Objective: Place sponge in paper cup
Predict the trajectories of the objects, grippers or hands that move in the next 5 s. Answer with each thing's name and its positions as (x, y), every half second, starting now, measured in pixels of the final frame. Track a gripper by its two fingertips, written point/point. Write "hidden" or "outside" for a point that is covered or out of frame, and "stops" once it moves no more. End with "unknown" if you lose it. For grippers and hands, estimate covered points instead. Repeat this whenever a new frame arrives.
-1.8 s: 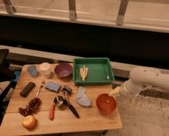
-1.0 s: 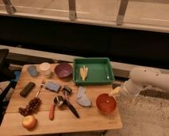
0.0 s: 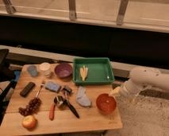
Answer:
robot's right gripper: (112, 94)/(131, 103) (111, 94)/(130, 101) (95, 89)/(115, 92) (76, 87)/(95, 86) (72, 89)/(91, 86) (77, 91)/(96, 87) (69, 89)/(86, 82) (54, 85)/(68, 74) (54, 85)/(68, 74) (47, 82)/(61, 71) (44, 82)/(57, 72)

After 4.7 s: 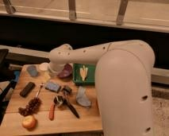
blue sponge: (53, 87) (53, 87) (53, 87) (53, 87) (53, 87) (53, 87) (54, 87) (52, 89) (52, 85) (52, 78) (52, 74)
robot's right gripper: (46, 81)/(59, 71) (44, 82)/(57, 72) (41, 83)/(54, 74) (38, 86)/(50, 76) (40, 90)/(52, 80) (45, 89)/(56, 79) (46, 88)/(57, 78) (47, 87)/(53, 81) (48, 84)/(49, 83) (49, 75)/(49, 74) (45, 58)/(46, 57)

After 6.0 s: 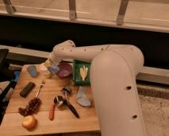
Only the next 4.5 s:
blue sponge: (54, 69) (50, 66) (47, 64) (44, 62) (44, 64) (44, 65) stops
robot's right gripper: (50, 62)/(51, 61) (45, 58)/(46, 58) (42, 55)/(42, 54) (41, 56)/(42, 55) (41, 57)/(42, 56) (43, 58)/(44, 58) (39, 62)/(45, 57) (38, 63)/(48, 55) (37, 63)/(47, 55) (37, 58)/(47, 49)

